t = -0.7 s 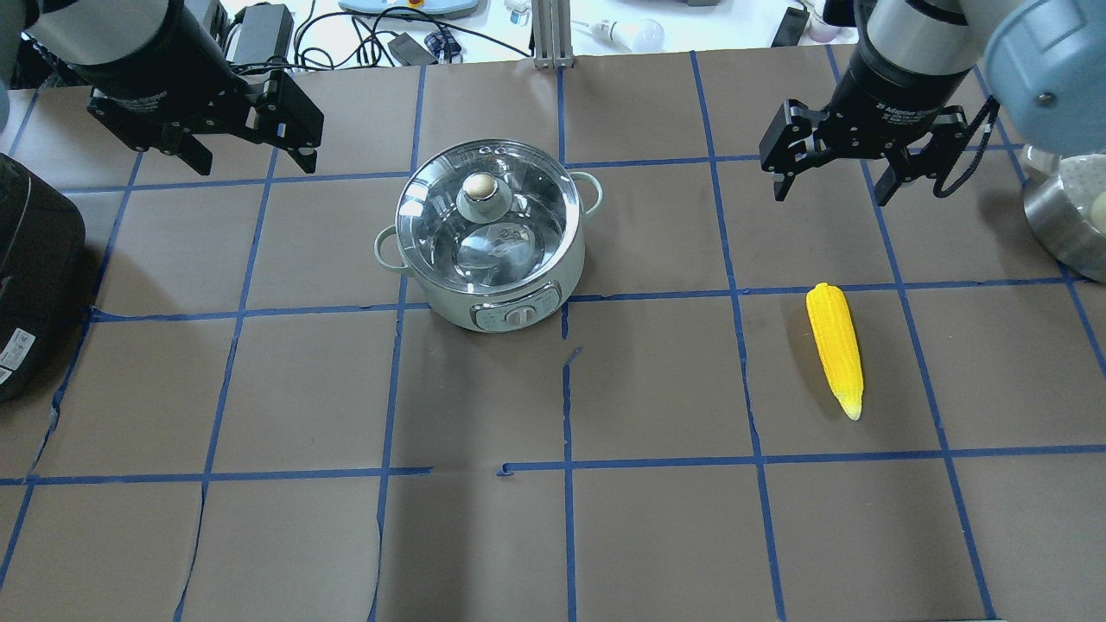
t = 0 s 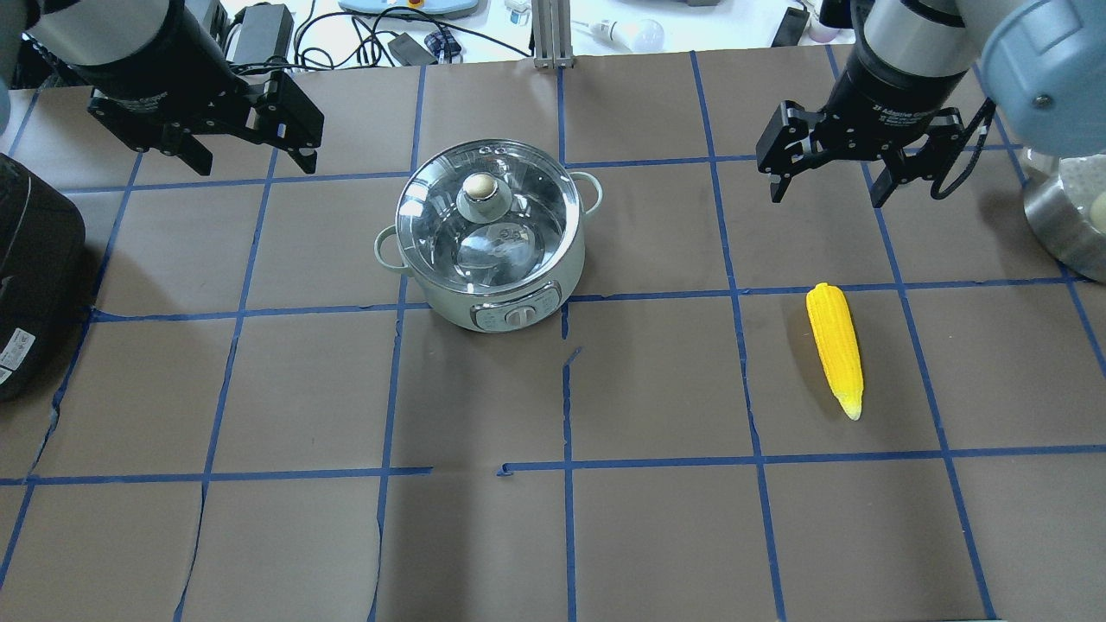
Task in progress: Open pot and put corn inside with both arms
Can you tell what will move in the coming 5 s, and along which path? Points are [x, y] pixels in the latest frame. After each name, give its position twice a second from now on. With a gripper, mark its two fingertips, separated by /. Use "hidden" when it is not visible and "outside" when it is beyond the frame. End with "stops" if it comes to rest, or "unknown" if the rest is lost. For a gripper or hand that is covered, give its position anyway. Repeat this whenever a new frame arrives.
robot's left gripper: [214, 168]/[310, 165] [214, 169]/[310, 167] [213, 171]/[309, 168] [217, 175]/[312, 170] [220, 184]/[314, 180] [225, 165]/[318, 159] [318, 132]/[402, 122] [421, 156]/[492, 147] [444, 181]/[511, 175] [456, 191]/[519, 186] [464, 194]/[513, 190]
robot's right gripper: [778, 195]/[870, 200] [778, 198]/[870, 203] [777, 200]/[868, 205] [777, 201]/[868, 206] [777, 201]/[868, 206] [782, 198]/[872, 203] [802, 208]/[886, 216] [827, 245]/[905, 253] [828, 271]/[900, 280] [810, 306]/[877, 313] [801, 325]/[866, 333]

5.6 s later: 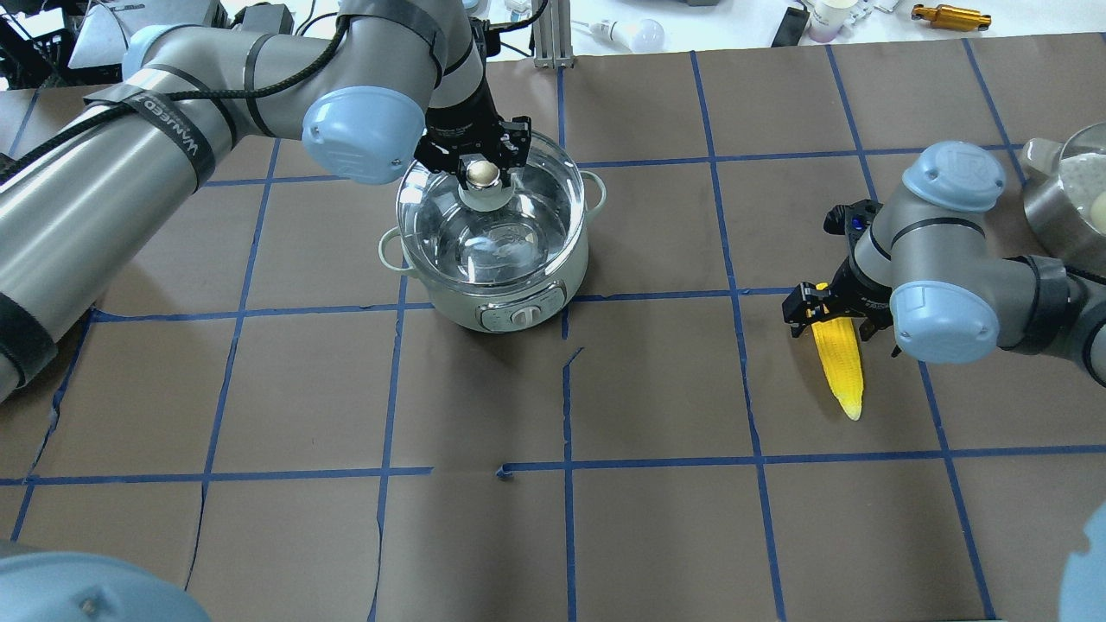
glass pot lid: [489, 206] [457, 179] [272, 214] [205, 277] [211, 297] [218, 301] [224, 303] [227, 307] [231, 312] stops
yellow corn cob: [836, 349] [836, 349] [836, 323] [762, 237] [619, 185] [542, 194] [490, 214] [492, 224] [499, 233] stops
robot's left gripper: [468, 182]/[504, 179] [376, 142]/[416, 137] [244, 192]/[280, 187] [176, 257]/[210, 253] [186, 281]/[218, 278] [196, 285]/[227, 282] [200, 286]/[231, 283] [204, 290]/[234, 287] [204, 294]/[236, 291] [186, 264]/[248, 257] [242, 184]/[318, 175]
robot's right gripper: [798, 331]/[861, 334] [803, 331]/[851, 332] [816, 304]/[847, 305] [750, 217]/[781, 219] [606, 155]/[634, 157] [512, 170]/[538, 173] [484, 190]/[509, 192] [470, 192]/[516, 196] [466, 172]/[533, 178] [588, 139]/[663, 143] [733, 190]/[815, 193]

